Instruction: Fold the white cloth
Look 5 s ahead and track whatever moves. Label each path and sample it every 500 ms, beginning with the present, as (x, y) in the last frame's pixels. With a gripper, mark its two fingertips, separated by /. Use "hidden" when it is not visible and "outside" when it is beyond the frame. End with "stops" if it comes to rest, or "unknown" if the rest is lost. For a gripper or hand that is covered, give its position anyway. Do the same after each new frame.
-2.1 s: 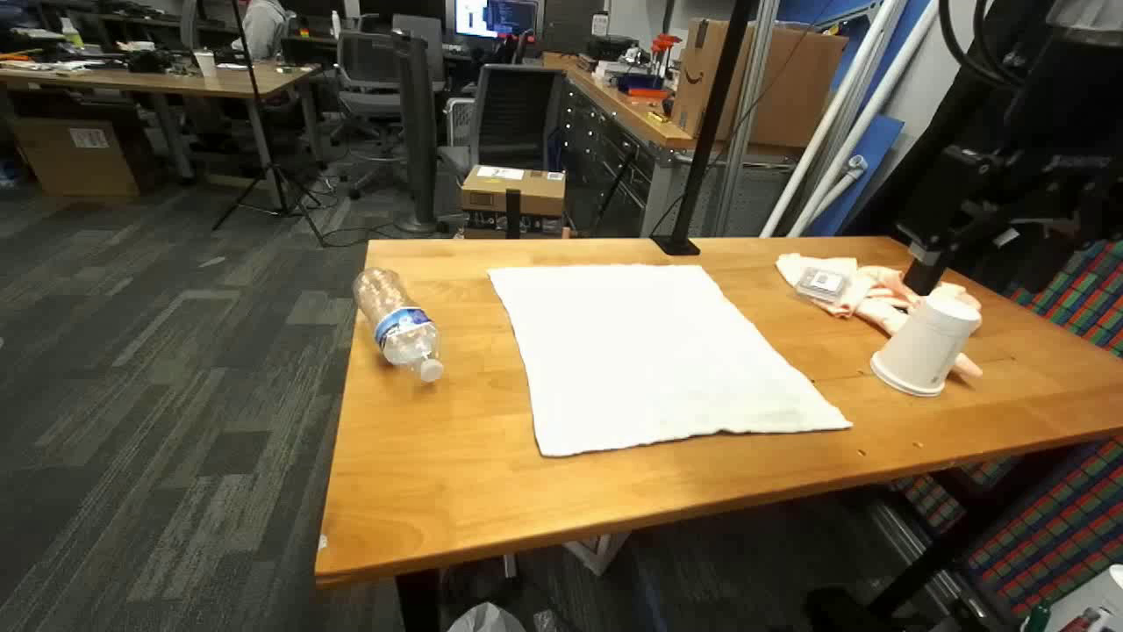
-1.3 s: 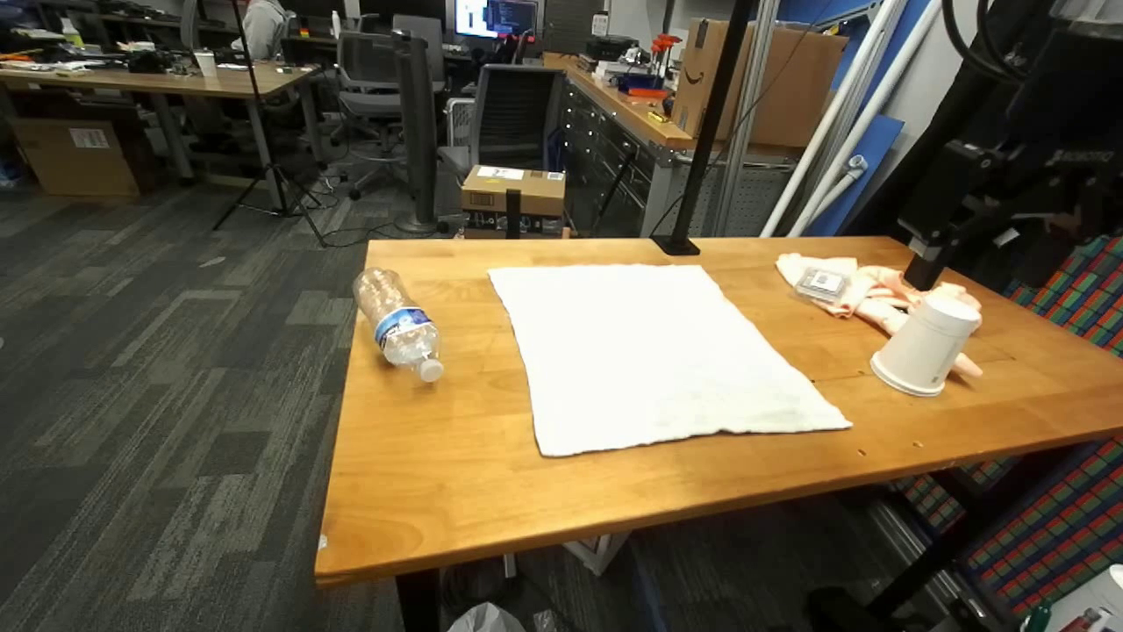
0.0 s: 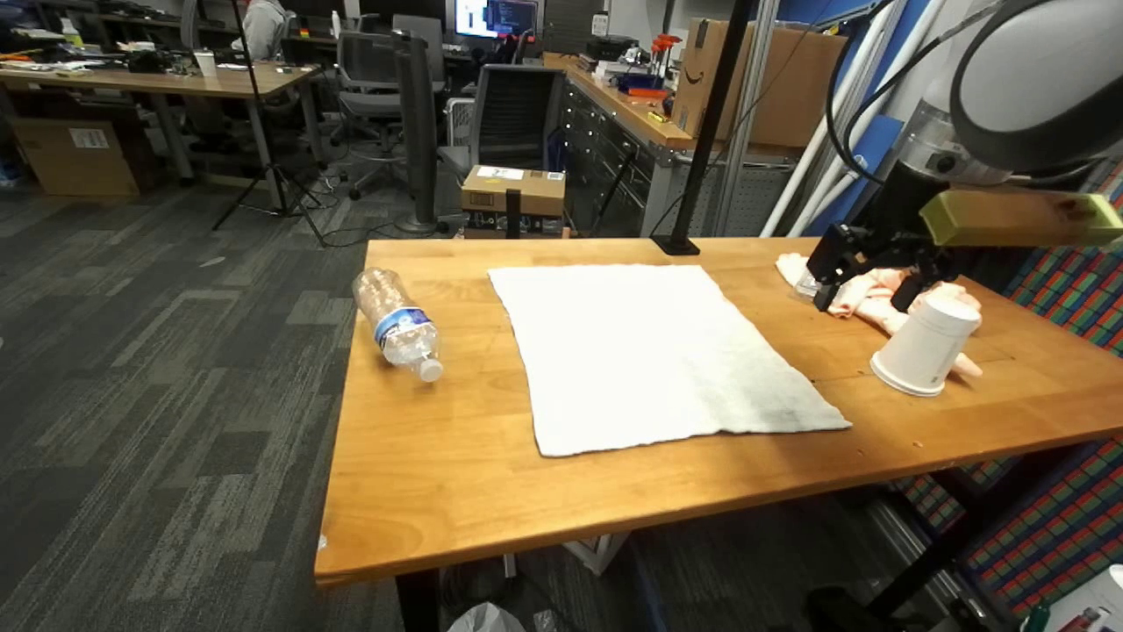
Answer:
white cloth: (646, 356) (646, 356) (646, 356) (649, 356) (651, 355) (664, 357) (697, 365) (730, 373) (714, 368) (695, 362) (676, 356)
gripper: (894, 306)/(822, 308) (872, 363)/(803, 365) (848, 400)/(780, 401) (829, 412)/(764, 412) (819, 415)/(768, 412) (805, 417)/(794, 416) (851, 422)/(847, 423) (906, 382)/(903, 384) (858, 320)/(854, 322) (785, 286)/(782, 288) (754, 267)/(751, 268)

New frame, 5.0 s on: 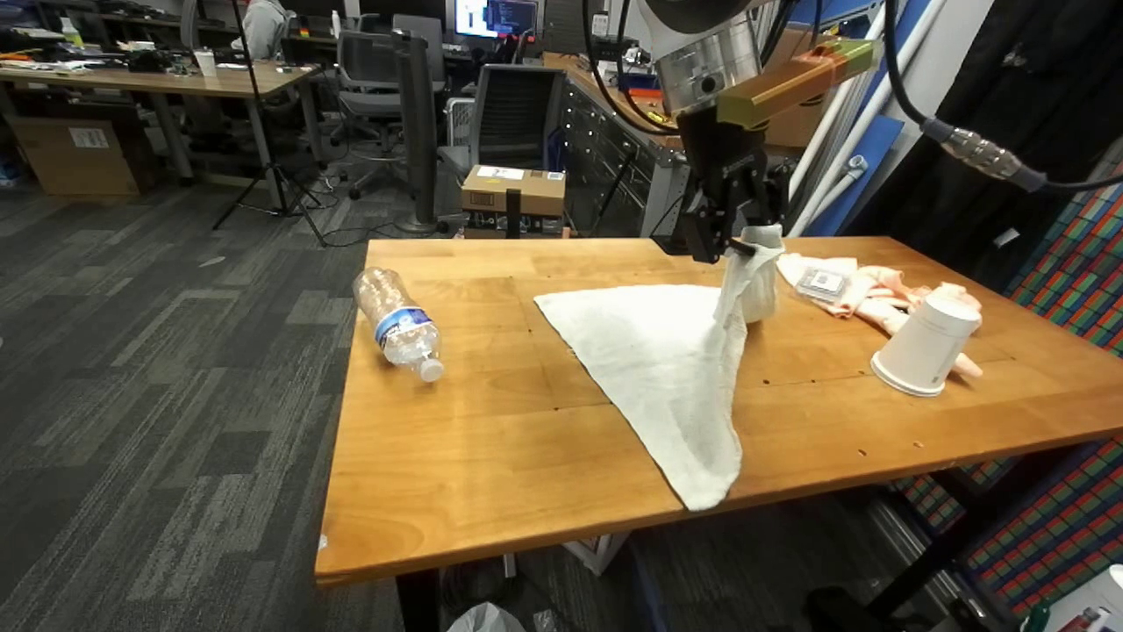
white cloth: (676, 356) (661, 347) (647, 337) (630, 325) (616, 324) (613, 332) stops
gripper: (754, 267)/(751, 268) (720, 248)/(717, 250) (675, 241)/(672, 242) (627, 227)/(625, 228) (599, 238)/(596, 239) (581, 273)/(578, 273) (565, 295)/(563, 295) (568, 304)/(566, 304) (576, 305)/(563, 309) (649, 266)/(620, 273) (719, 276)/(687, 284)

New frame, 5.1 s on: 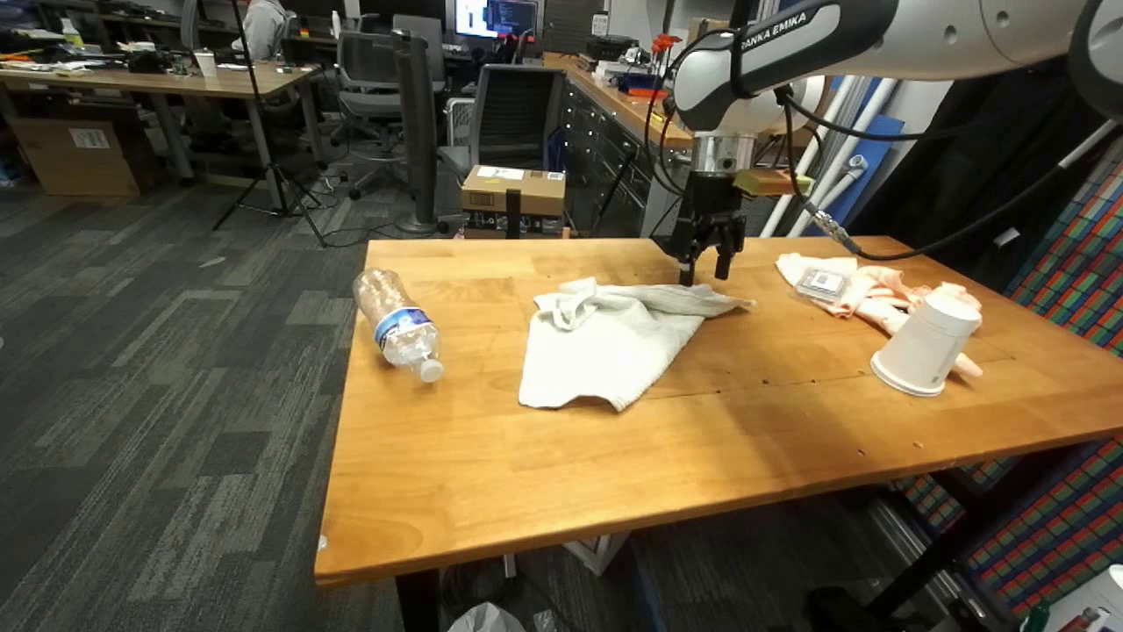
white cloth: (611, 339) (612, 338) (613, 336) (614, 335) (610, 338) (603, 343) (597, 347) (591, 351) (585, 356) (579, 357) (576, 356)
gripper: (721, 281)/(689, 288) (715, 296)/(686, 302) (704, 298)/(695, 300) (696, 273)/(693, 274) (669, 280)/(666, 281) (646, 286)/(643, 288) (635, 281)/(632, 284) (622, 296)/(619, 298) (587, 341)/(584, 343) (543, 367)/(539, 369) (540, 353)/(508, 366)

